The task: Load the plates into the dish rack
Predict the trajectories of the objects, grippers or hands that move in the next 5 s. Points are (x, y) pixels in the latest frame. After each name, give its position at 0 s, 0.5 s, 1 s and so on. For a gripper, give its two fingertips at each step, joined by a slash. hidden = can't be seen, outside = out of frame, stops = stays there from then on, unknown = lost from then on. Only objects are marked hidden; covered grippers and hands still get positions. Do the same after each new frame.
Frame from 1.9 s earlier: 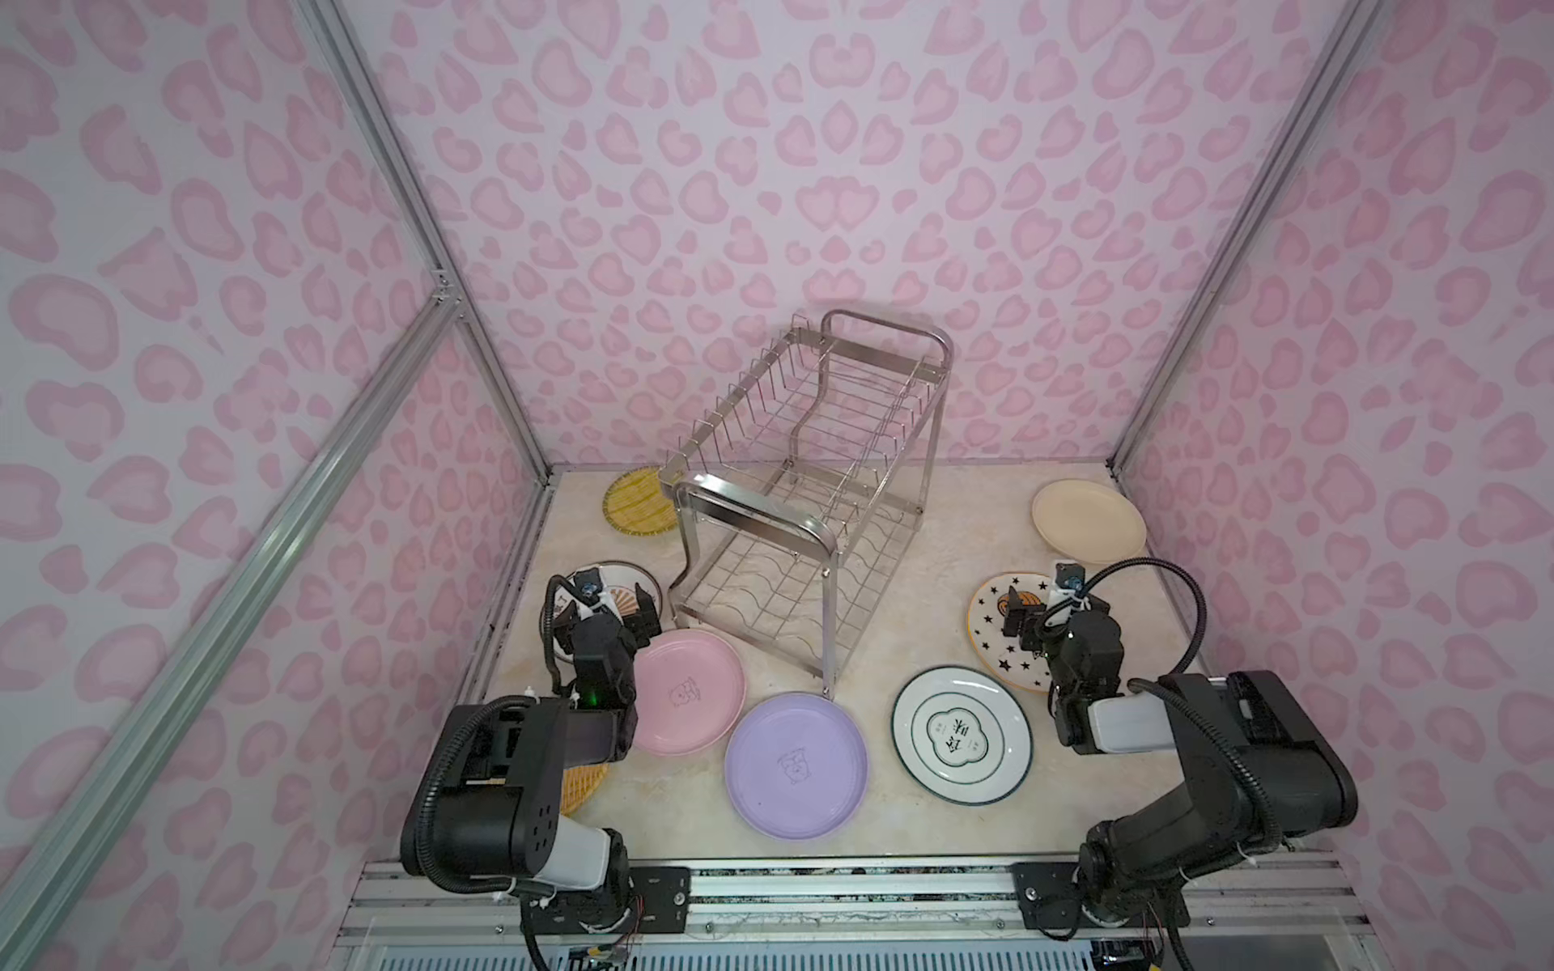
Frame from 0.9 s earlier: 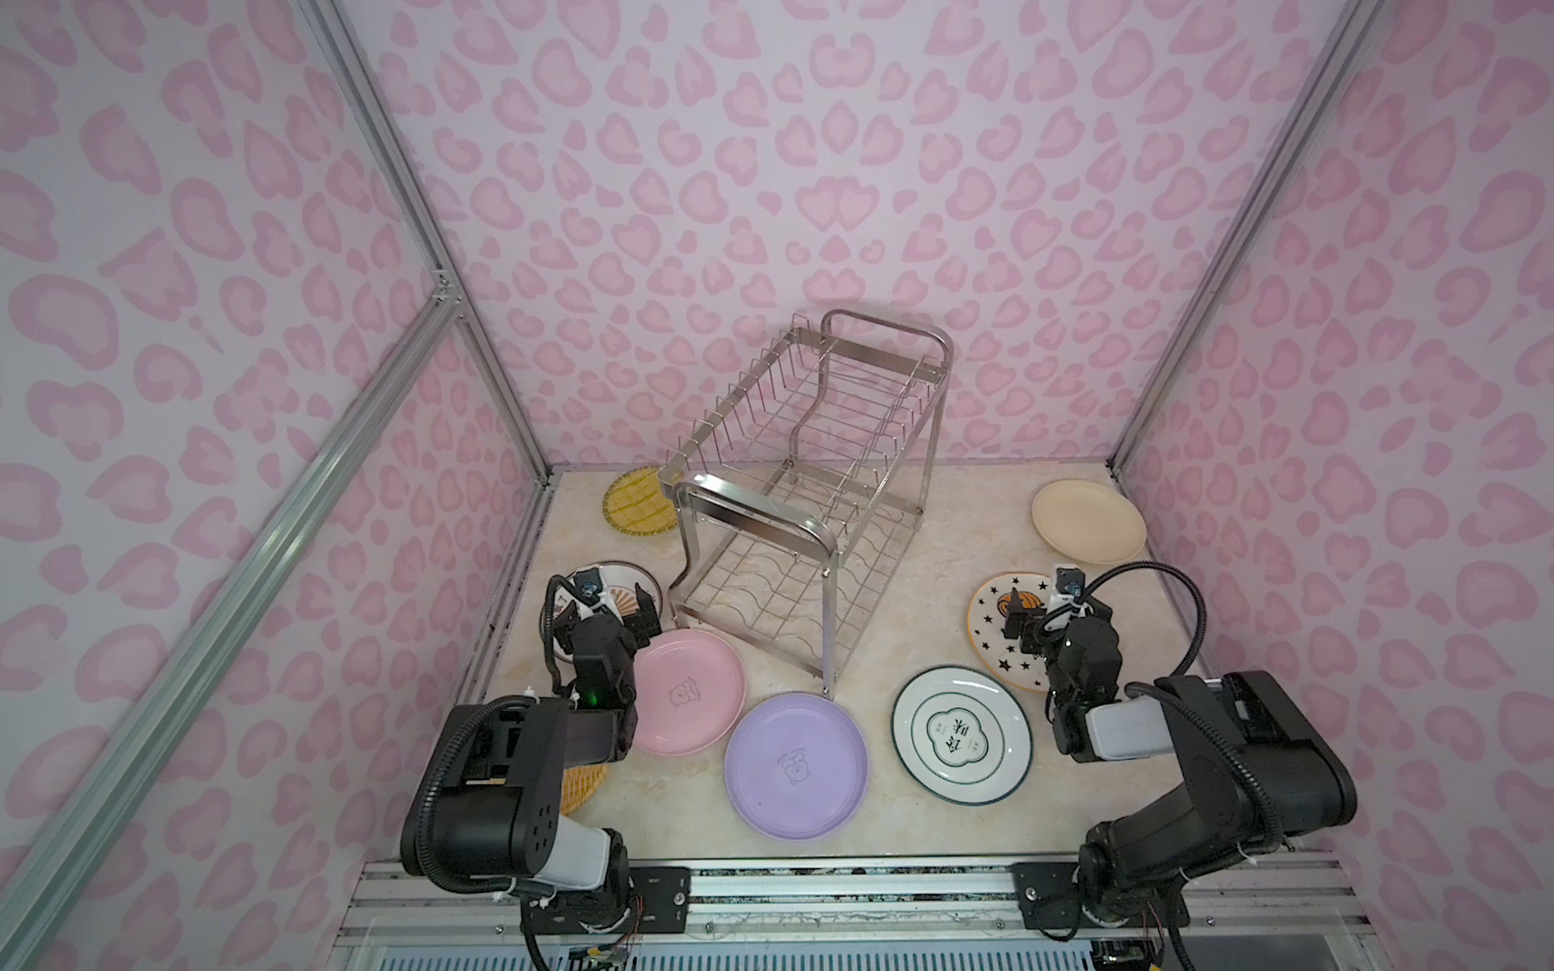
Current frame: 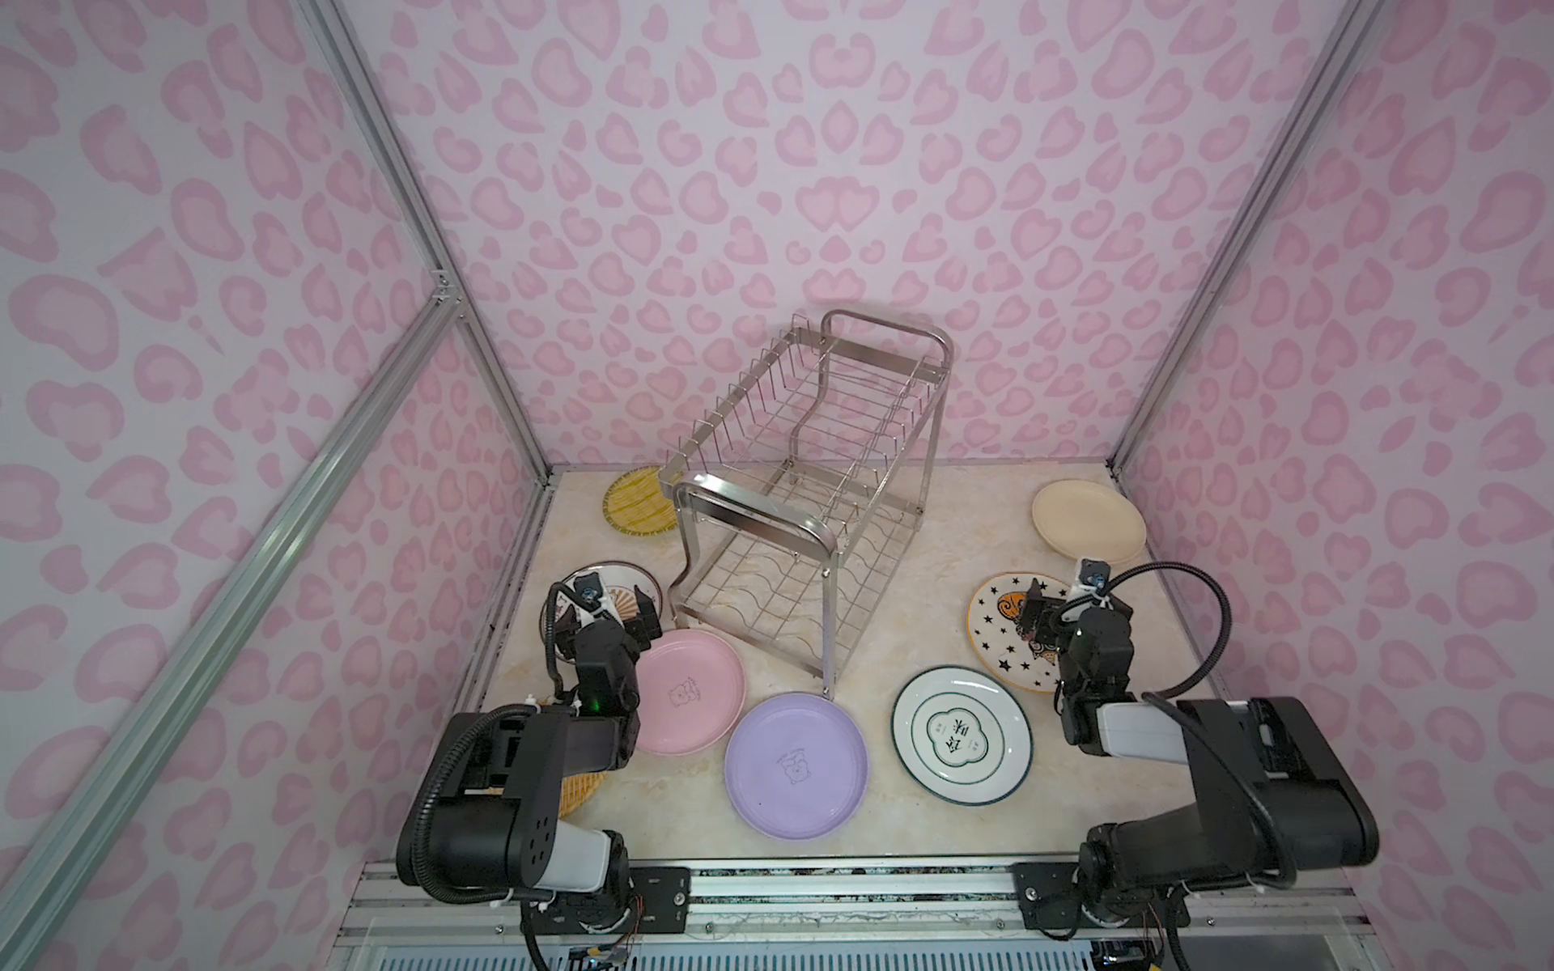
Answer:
metal two-tier dish rack: (811, 483) (811, 483) (811, 483) (811, 483) (811, 483) (811, 483) (806, 480) (819, 478) (838, 475) stops
robot's left gripper: (577, 606)/(638, 590) (524, 557)/(584, 519) (616, 638)/(670, 613) (740, 672)/(788, 691) (803, 657)/(862, 694) (778, 627)/(847, 627) (747, 630)/(813, 616) (731, 636)/(796, 619) (703, 620)/(763, 599) (679, 603)/(734, 577) (665, 587)/(717, 559)
robot's right gripper: (1035, 581)/(1100, 591) (1080, 548)/(1138, 580) (1030, 550)/(1070, 581) (929, 508)/(982, 518) (895, 485)/(949, 483) (901, 458)/(955, 459) (919, 446)/(973, 453) (947, 451)/(1003, 462) (976, 475)/(1031, 490) (977, 504)/(1034, 522) (950, 508)/(1007, 523)

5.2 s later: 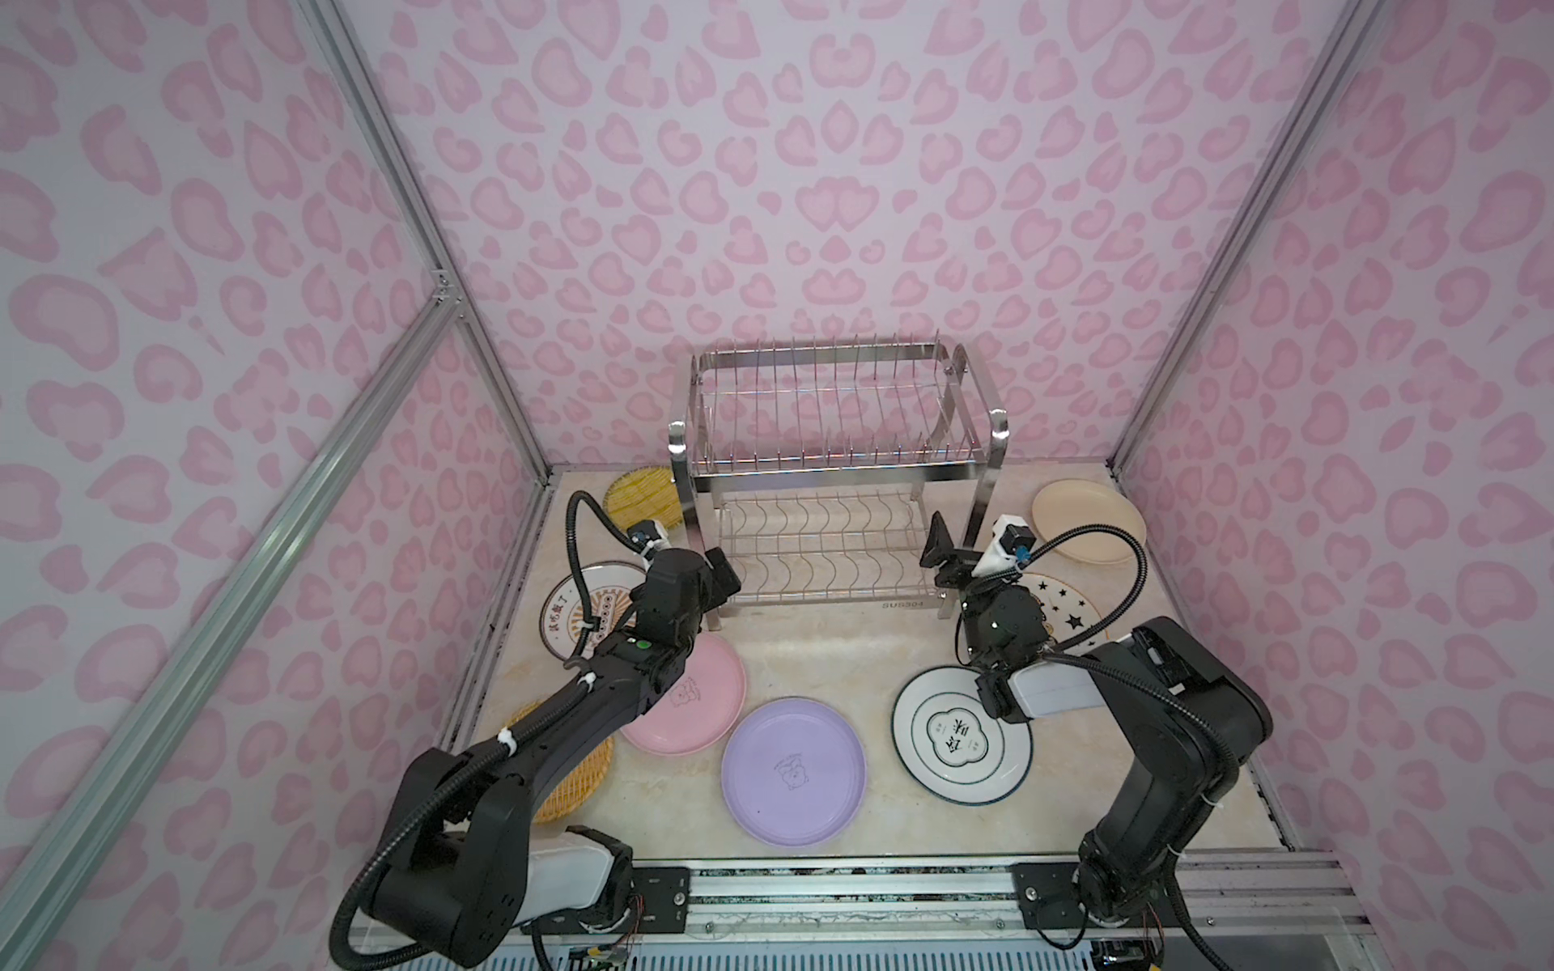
yellow woven plate: (644, 500) (644, 500) (644, 500) (644, 500) (644, 500) (644, 500) (646, 498) (650, 496) (635, 504) (608, 509) (607, 568)
robot's left gripper: (668, 578)/(721, 552) (660, 582)/(716, 562) (610, 651)/(663, 616) (592, 577)/(623, 530) (583, 530)/(603, 495) (602, 526)/(618, 498) (618, 524)/(628, 505) (628, 516)/(630, 512) (614, 524)/(615, 520) (584, 539)/(585, 535) (556, 579)/(557, 574)
robot's right gripper: (937, 514)/(995, 522) (927, 545)/(984, 538) (961, 572)/(1015, 574) (958, 600)/(1003, 604) (945, 620)/(986, 616) (929, 617)/(966, 612) (928, 616)/(963, 613) (930, 617)/(964, 616) (940, 617)/(973, 616) (949, 616)/(983, 615) (937, 608)/(973, 608)

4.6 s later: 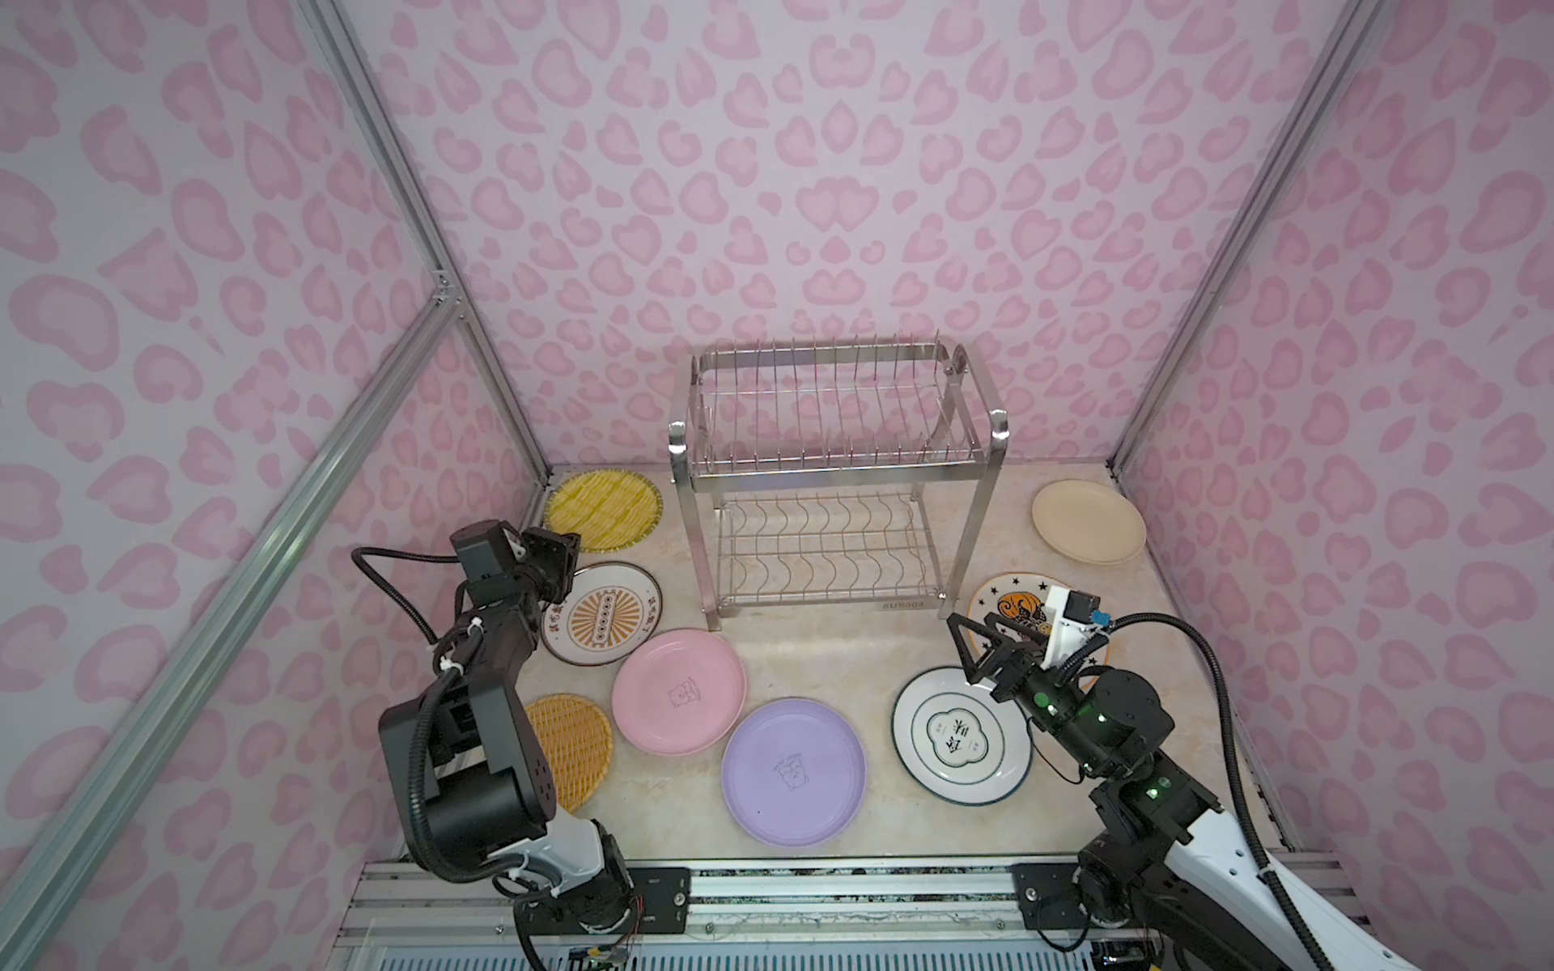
yellow woven plate: (602, 510) (608, 583) (670, 632) (742, 666) (798, 658) (822, 647) (825, 641) (840, 618) (864, 579) (908, 493) (965, 375)
robot's left gripper: (578, 540)/(579, 535) (563, 598)/(565, 594) (631, 674)/(633, 670) (686, 679)/(688, 677) (751, 665)/(753, 663) (768, 647)/(770, 646) (766, 644)/(769, 642) (766, 639)/(773, 636) (716, 622)/(748, 646) (637, 650)/(689, 688) (656, 626)/(714, 649)
robot's right gripper: (951, 617)/(984, 616) (928, 608)/(966, 609) (905, 601)/(941, 602) (907, 615)/(929, 617) (864, 643)/(883, 643) (875, 641)/(884, 641) (881, 641)/(884, 642) (897, 638)/(899, 638) (931, 602)/(933, 602) (964, 501)/(966, 501) (1007, 383)/(1012, 384)

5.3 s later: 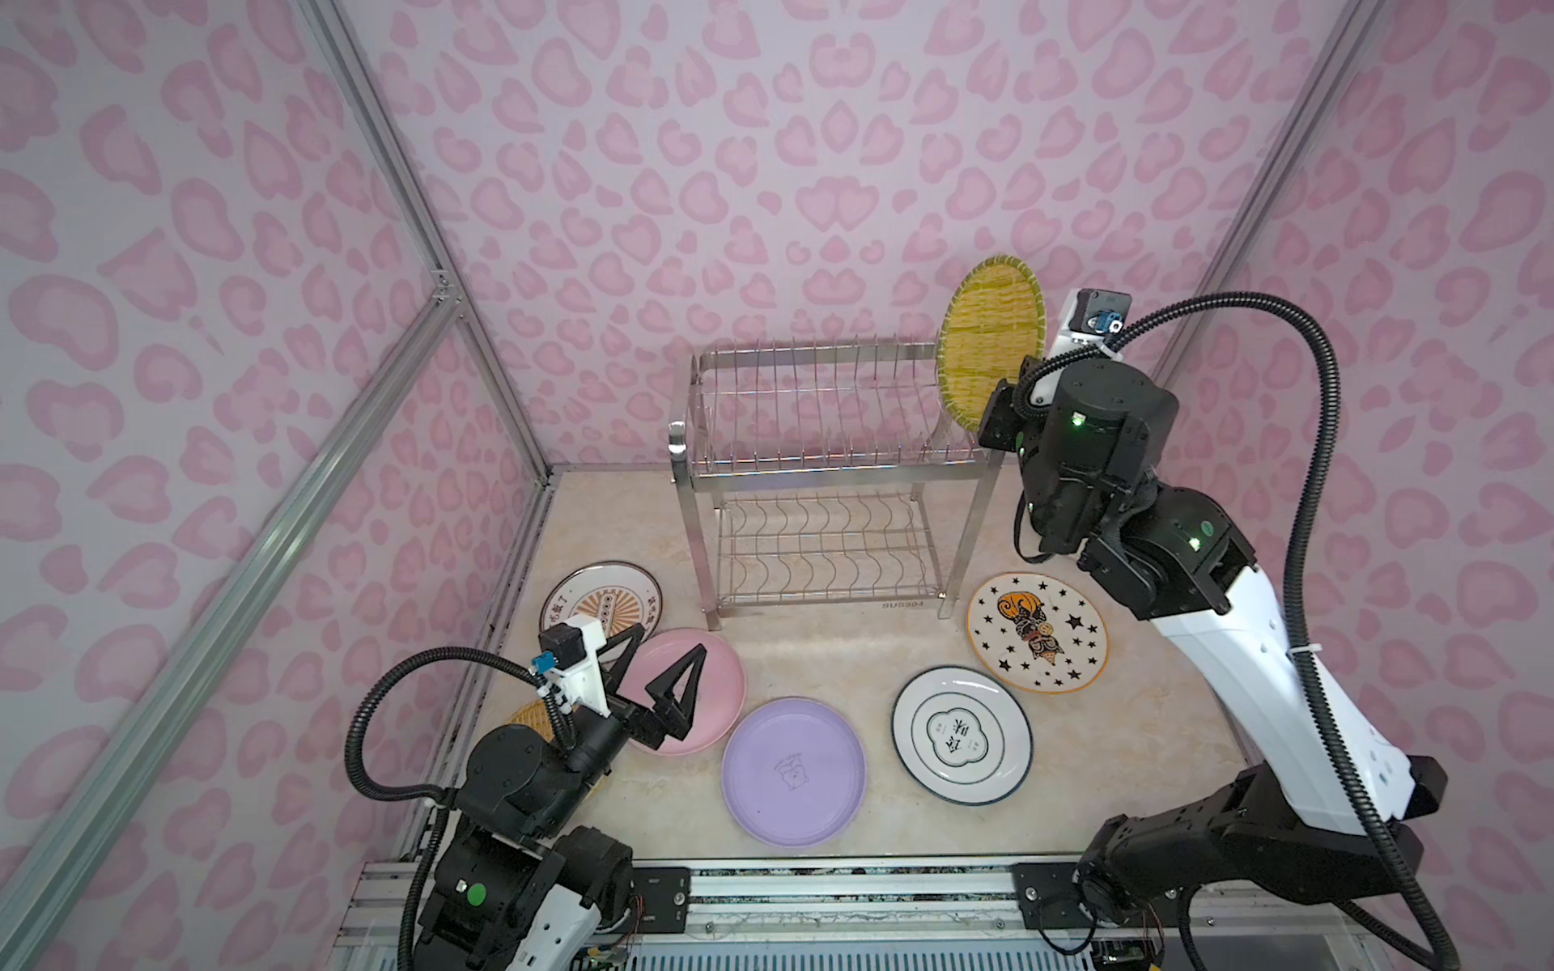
yellow woven plate: (991, 347) (971, 342) (949, 362) (952, 354) (948, 352) (941, 362) (942, 366) (945, 370) stops
robot's left gripper: (644, 626)/(702, 646) (636, 625)/(695, 642) (636, 623)/(694, 641) (634, 622)/(693, 641) (634, 621)/(692, 640) (629, 625)/(690, 647) (629, 627)/(690, 650) (629, 628)/(690, 650) (630, 629)/(690, 651) (625, 633)/(685, 643) (622, 667)/(677, 641)
robot's right gripper: (1028, 362)/(1033, 362) (1001, 352)/(1005, 352) (980, 364)/(985, 364) (980, 359)/(985, 359) (976, 352)/(980, 352) (961, 360)/(966, 360) (964, 365)/(968, 365) (958, 369)/(973, 369) (952, 356)/(997, 357) (959, 376)/(1032, 378) (945, 477)/(1026, 472)

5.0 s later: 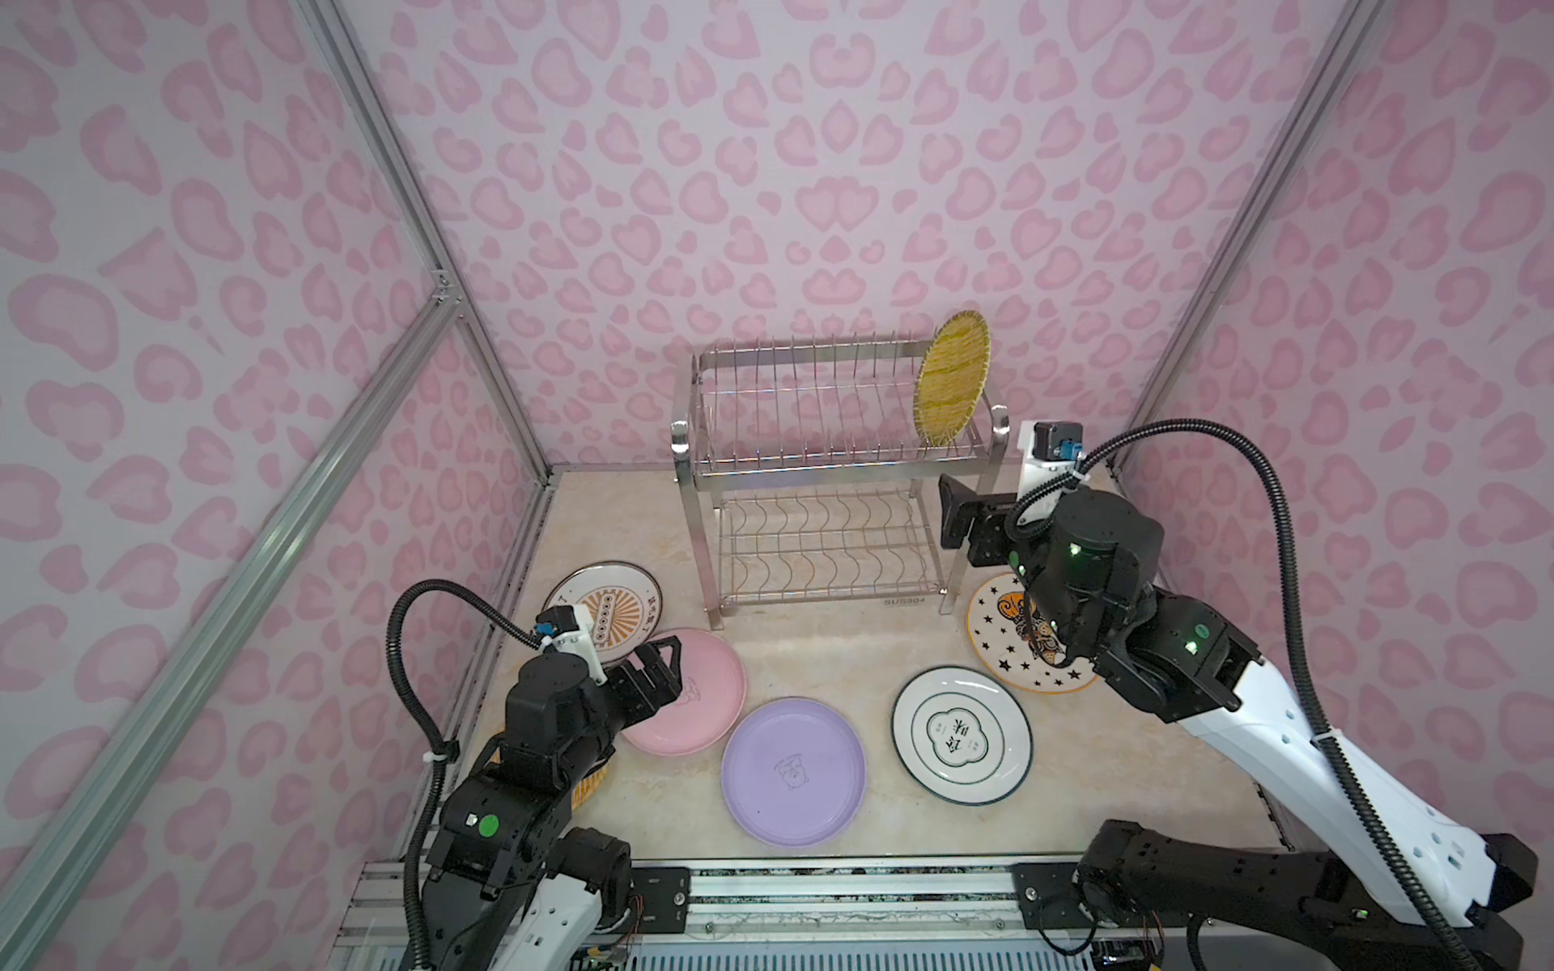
white plate with orange sunburst: (600, 612) (600, 612) (600, 612) (600, 612) (602, 610) (606, 607) (609, 605) (605, 604) (600, 604) (595, 604) (645, 639)
robot's left gripper: (622, 667)/(677, 641) (547, 687)/(569, 627) (533, 675)/(549, 622) (536, 665)/(552, 623) (546, 665)/(559, 632) (561, 649)/(570, 626) (565, 642)/(570, 629) (574, 623)/(575, 620) (555, 629)/(556, 625) (555, 645)/(557, 641) (575, 679)/(578, 676)
robot's right gripper: (945, 477)/(1026, 472) (912, 573)/(981, 560) (863, 634)/(915, 613) (853, 649)/(896, 629) (846, 654)/(885, 635) (848, 654)/(887, 635) (848, 653)/(887, 634) (848, 653)/(887, 634) (851, 650)/(890, 632) (850, 635)/(890, 622) (847, 628)/(887, 620)

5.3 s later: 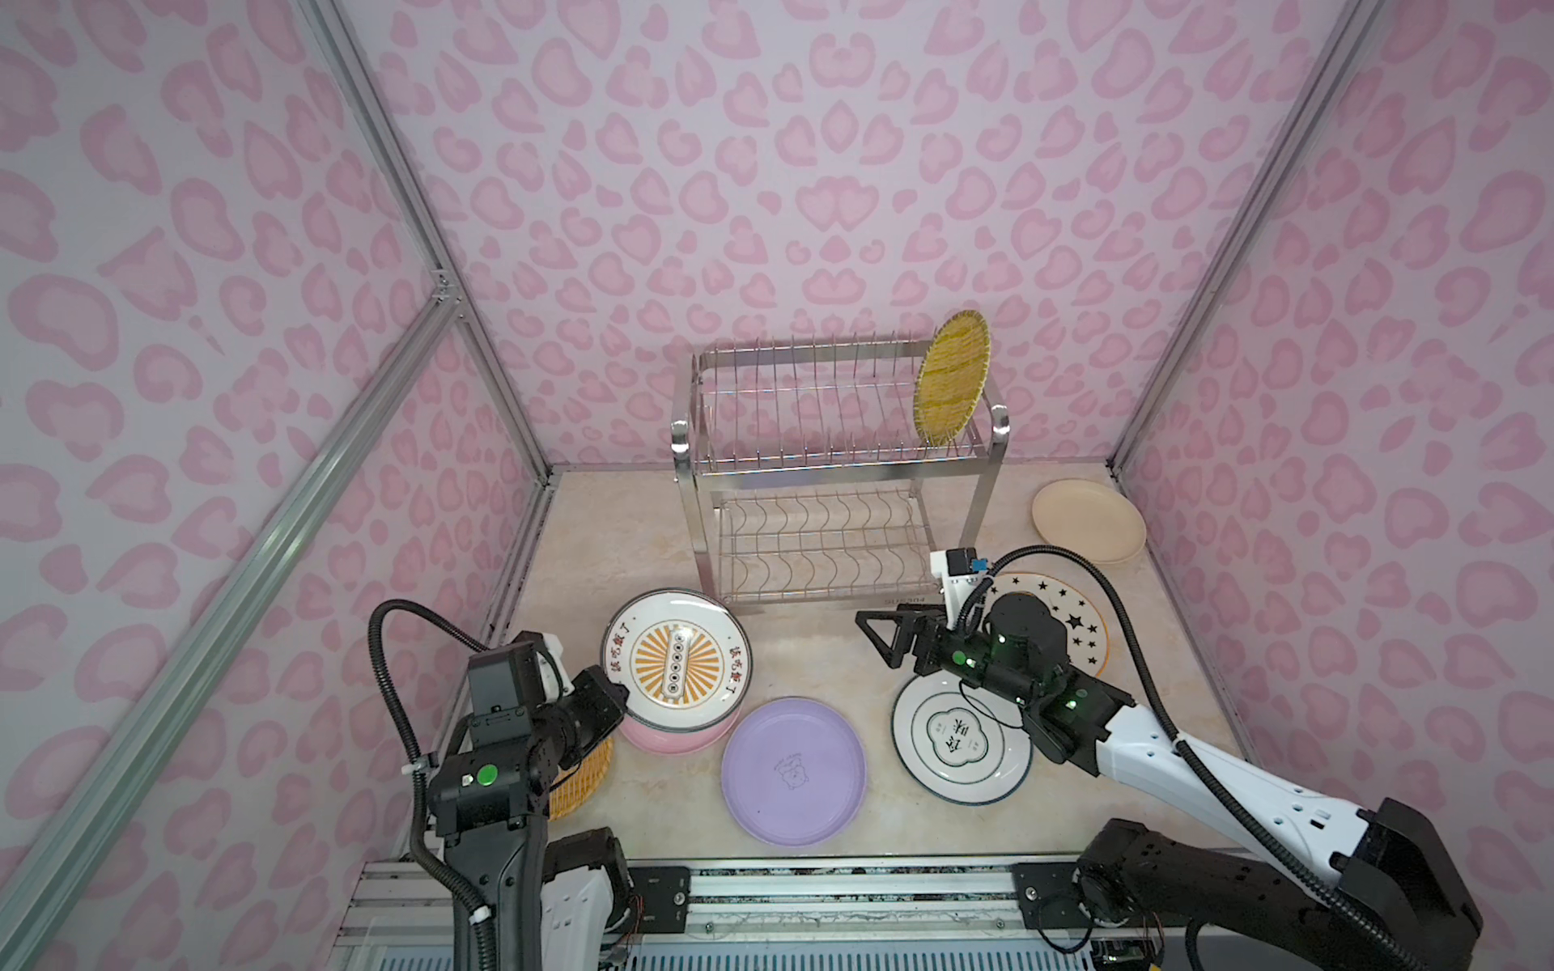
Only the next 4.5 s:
white plate with orange sunburst: (675, 660) (749, 663) (820, 636) (850, 616) (855, 613) (857, 613) (878, 604) (905, 583) (919, 480) (942, 357)
robot's left gripper: (621, 693)/(624, 690) (683, 691)/(685, 689) (767, 652)/(769, 651) (786, 630)/(788, 629) (786, 629)/(789, 628) (788, 627)/(790, 626) (764, 624)/(800, 612) (720, 615)/(756, 647) (682, 640)/(731, 683) (655, 628)/(711, 667)
robot's right gripper: (858, 616)/(896, 609) (892, 604)/(926, 602) (900, 618)/(926, 616) (901, 620)/(917, 623) (901, 622)/(906, 623) (907, 621)/(909, 622) (930, 614)/(932, 615) (966, 602)/(968, 601) (974, 514)/(976, 514) (1002, 381)/(1006, 382)

